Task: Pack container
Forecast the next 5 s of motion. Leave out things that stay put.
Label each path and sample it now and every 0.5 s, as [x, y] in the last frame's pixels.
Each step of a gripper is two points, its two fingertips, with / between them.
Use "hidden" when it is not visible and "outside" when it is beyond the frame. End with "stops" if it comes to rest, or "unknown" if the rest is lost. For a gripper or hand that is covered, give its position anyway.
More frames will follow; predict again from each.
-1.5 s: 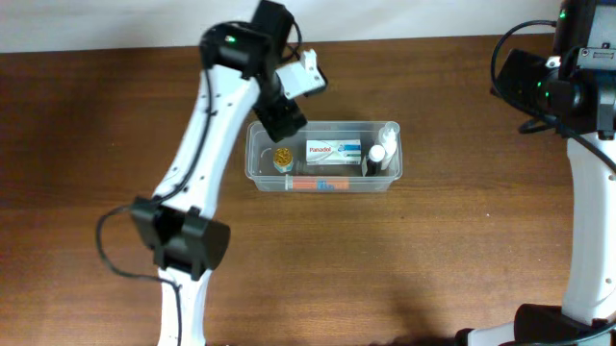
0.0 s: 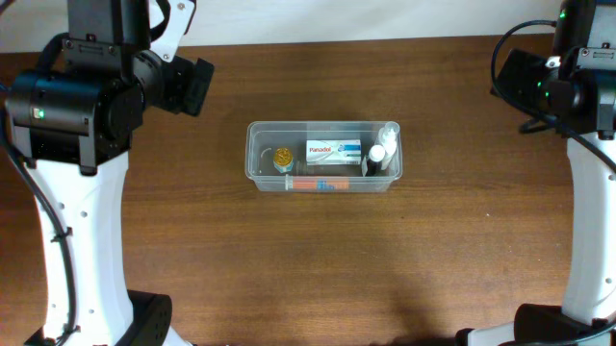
robot's left gripper: [130, 48]/[198, 74] [111, 90]/[182, 117] [101, 124]/[177, 146] [145, 172]/[206, 186] [161, 206]/[215, 216] [161, 216]/[214, 224] stops
robot's right gripper: [509, 77]/[566, 100] [509, 77]/[566, 100] [509, 77]/[566, 100] [509, 77]/[567, 100] [509, 77]/[567, 100] [509, 77]/[567, 100] [509, 77]/[567, 100] [509, 77]/[567, 100] [514, 72]/[575, 94] [524, 127]/[594, 143] [467, 187]/[527, 182]

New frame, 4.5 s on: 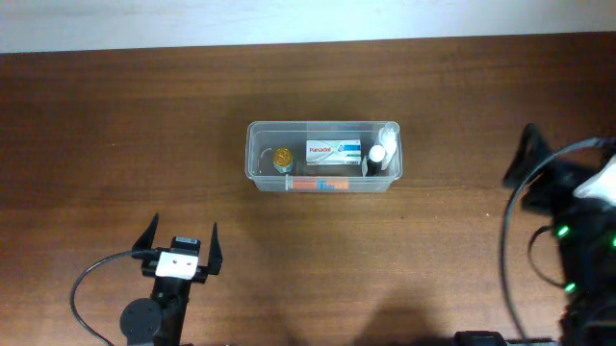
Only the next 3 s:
robot's right gripper: [524, 127]/[594, 143] [467, 187]/[527, 182] [433, 203]/[485, 192] [423, 211]/[470, 204] stops

